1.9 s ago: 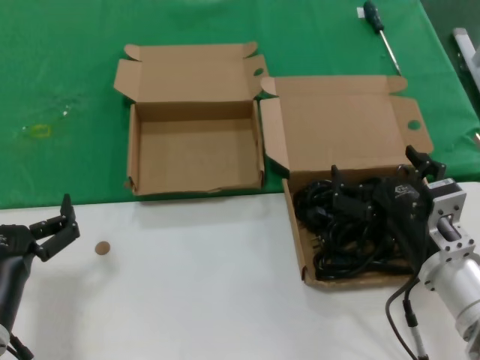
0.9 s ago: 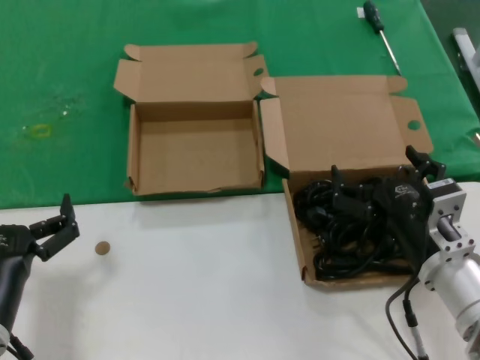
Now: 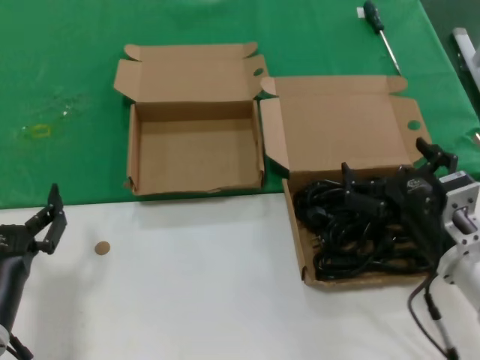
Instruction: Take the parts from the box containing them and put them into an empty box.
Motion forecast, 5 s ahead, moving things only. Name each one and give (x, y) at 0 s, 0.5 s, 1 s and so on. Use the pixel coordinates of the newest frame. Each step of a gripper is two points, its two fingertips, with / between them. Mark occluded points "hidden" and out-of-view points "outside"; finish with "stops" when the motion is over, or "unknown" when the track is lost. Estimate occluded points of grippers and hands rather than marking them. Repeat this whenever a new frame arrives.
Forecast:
bundled black power cord: (366, 211) (366, 211) (366, 211) (366, 211) (366, 211) (366, 211) (366, 211) (366, 209) (365, 196) (361, 175) (305, 150)
robot's left gripper: outside/(55, 189) (13, 189)/(43, 187) (25, 186)/(33, 186) stops
robot's right gripper: (348, 168)/(419, 144) (358, 194)/(412, 137) (394, 199)/(412, 120) (409, 218)/(396, 141) (402, 233)/(377, 162) (403, 234)/(377, 171) (393, 229)/(372, 178) (382, 224)/(371, 198) (381, 211)/(377, 200) (381, 186)/(379, 175) (331, 142)/(330, 130)

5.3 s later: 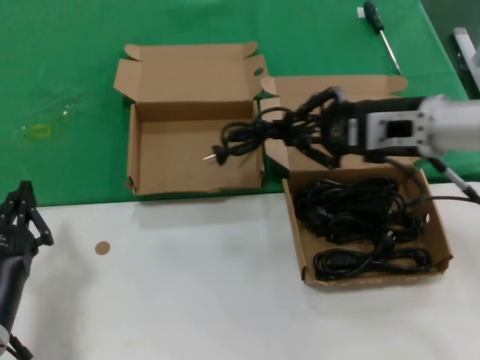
bundled black power cord: (263, 133) (215, 136) (208, 137) (206, 142) stops
robot's left gripper: (26, 186)/(32, 186) (26, 186)/(32, 186) (26, 186)/(32, 186) (26, 186)/(32, 186) (26, 186)/(32, 186) (26, 186)/(32, 186) (26, 186)/(32, 186) (23, 187)/(35, 186) (14, 189)/(43, 187) outside/(59, 191) outside/(66, 194)
robot's right gripper: (280, 136)/(280, 124) (228, 137)/(227, 126) (215, 138)/(214, 128) (217, 139)/(216, 128) (219, 146)/(216, 120) (234, 148)/(231, 102) (252, 153)/(249, 86) (249, 158)/(255, 87) (248, 162)/(272, 95) (259, 163)/(302, 106) (284, 165)/(341, 121)

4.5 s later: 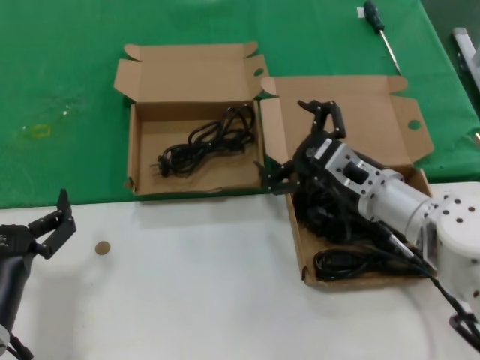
robot's left gripper: outside/(59, 191) outside/(66, 194) stops
robot's right gripper: (259, 163)/(302, 106) (284, 165)/(341, 121) (321, 169)/(389, 143) (339, 171)/(410, 152) stops

